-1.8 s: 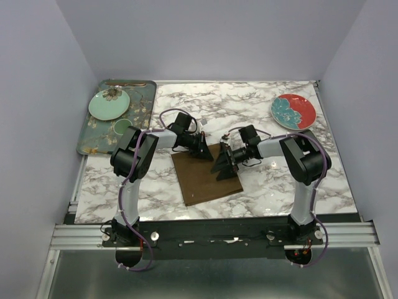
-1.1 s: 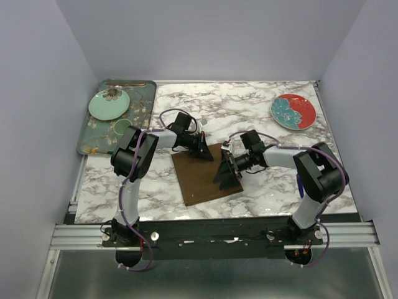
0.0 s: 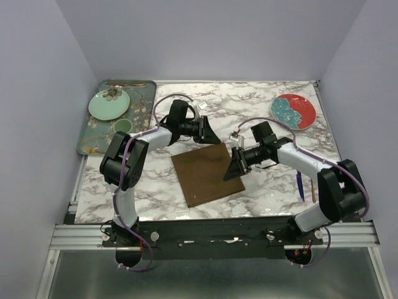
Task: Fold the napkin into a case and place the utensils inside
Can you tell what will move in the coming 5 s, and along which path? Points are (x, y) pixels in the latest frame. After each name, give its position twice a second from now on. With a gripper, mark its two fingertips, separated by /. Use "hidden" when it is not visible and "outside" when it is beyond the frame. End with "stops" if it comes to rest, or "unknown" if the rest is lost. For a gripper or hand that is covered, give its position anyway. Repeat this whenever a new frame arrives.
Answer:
robot's left gripper: (219, 142)/(221, 141) (231, 146)/(233, 142) (229, 148)/(232, 140) (223, 146)/(225, 138) (220, 146)/(222, 137) (210, 150)/(213, 141) (205, 143)/(205, 143) (198, 160)/(198, 160) (196, 165)/(196, 165) stops
robot's right gripper: (224, 179)/(226, 179) (231, 183)/(231, 183) (231, 183)/(231, 183) (231, 183)/(231, 183) (231, 183)/(231, 183) (231, 183)/(231, 183) (222, 163)/(224, 163) (212, 156)/(213, 156) (218, 153)/(221, 156) (202, 146)/(205, 156) (208, 153)/(210, 162)

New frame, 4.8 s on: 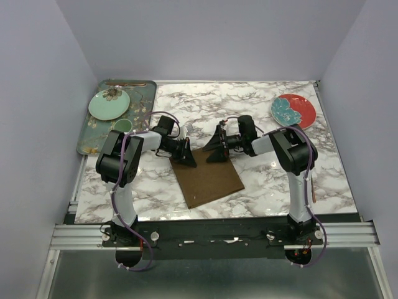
robot's left gripper: (196, 165)/(196, 165) (197, 165)/(197, 165) (202, 151)/(202, 151) (188, 175)/(188, 175) (187, 183)/(189, 186) (197, 202)/(197, 206) (206, 211)/(205, 215) (207, 213)/(206, 213) (209, 207)/(209, 207) (215, 170)/(215, 170) (212, 149)/(212, 149)
robot's right gripper: (203, 151)/(207, 161) (214, 153)/(216, 162) (223, 155)/(224, 156) (236, 178)/(238, 178) (237, 171)/(240, 171) (233, 165)/(236, 165) (232, 166)/(234, 166) (232, 168)/(235, 168) (232, 168)/(235, 168) (235, 164)/(238, 164) (236, 160)/(239, 161)

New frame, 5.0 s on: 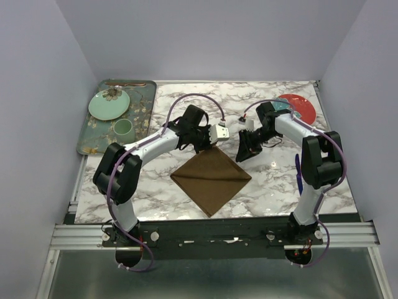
robot's left gripper: (212, 148)/(212, 148) (209, 145)/(209, 145) (210, 144)/(210, 144) (208, 140)/(209, 143) (197, 144)/(203, 147) (204, 162)/(208, 160) (197, 172)/(201, 169) (194, 173)/(197, 170) (194, 172)/(197, 170) (216, 170)/(219, 169) (208, 170)/(212, 168)
robot's right gripper: (236, 160)/(239, 161) (237, 161)/(239, 161) (237, 162)/(240, 162) (237, 162)/(241, 162) (228, 160)/(233, 161) (212, 168)/(216, 172) (219, 174)/(222, 178) (228, 175)/(231, 179) (232, 177)/(235, 180) (233, 173)/(235, 175) (236, 178)/(239, 180)

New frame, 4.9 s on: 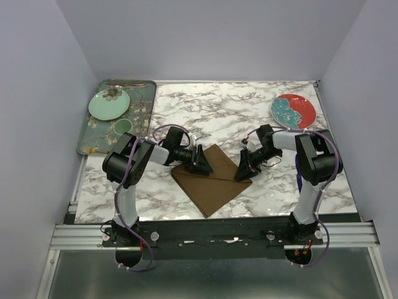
robot's left gripper: (209, 172)/(213, 170) (196, 158)/(200, 161) (187, 160)/(191, 164) (209, 160)/(213, 165) (228, 174)/(231, 185) (234, 178)/(236, 190) (242, 178)/(244, 188) (240, 183)/(241, 192) (239, 185)/(240, 191) (238, 185)/(238, 190) (235, 183)/(236, 190)
robot's right gripper: (236, 178)/(238, 180) (238, 166)/(242, 167) (243, 171)/(251, 171) (244, 176)/(250, 176) (242, 176)/(250, 177) (246, 174)/(254, 176) (247, 175)/(254, 177) (247, 175)/(255, 177) (247, 178)/(255, 180) (243, 179)/(249, 183) (245, 179)/(246, 179)

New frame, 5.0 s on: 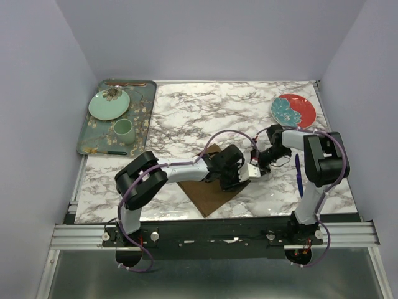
robot's left gripper: (234, 183)/(235, 190) (215, 130)/(221, 138) (214, 136)/(219, 142) (214, 146)/(217, 149) (215, 146)/(219, 149) (206, 140)/(213, 144) (211, 120)/(215, 127) (219, 135)/(219, 143) (220, 139)/(219, 144) (221, 144)/(221, 147) (220, 146)/(220, 146)
robot's right gripper: (245, 179)/(245, 179) (246, 178)/(246, 178) (248, 179)/(248, 179) (248, 179)/(248, 179) (249, 173)/(249, 173) (249, 167)/(249, 167) (249, 170)/(249, 170) stops

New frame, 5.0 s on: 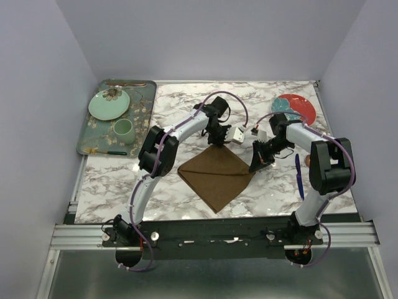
brown cloth napkin: (216, 175) (216, 180) (216, 180) (216, 180) (216, 180) (216, 176) (219, 161) (224, 130) (224, 130) (219, 143) (218, 135)
robot's left gripper: (220, 146)/(220, 146) (215, 133)/(214, 142) (216, 135)/(217, 144) (213, 141)/(216, 149) (214, 148)/(214, 150) (211, 146)/(211, 146) (212, 128)/(212, 128) (212, 103)/(212, 103) (205, 116)/(205, 116) (200, 135)/(200, 135) (200, 116)/(200, 116)
robot's right gripper: (250, 171)/(250, 171) (249, 174)/(249, 174) (249, 173)/(249, 173) (249, 173)/(249, 173) (249, 172)/(249, 172) (248, 165)/(248, 165) (252, 150)/(252, 150) (255, 123)/(255, 123) (252, 124)/(252, 124) (245, 143)/(245, 143) (249, 123)/(249, 123)

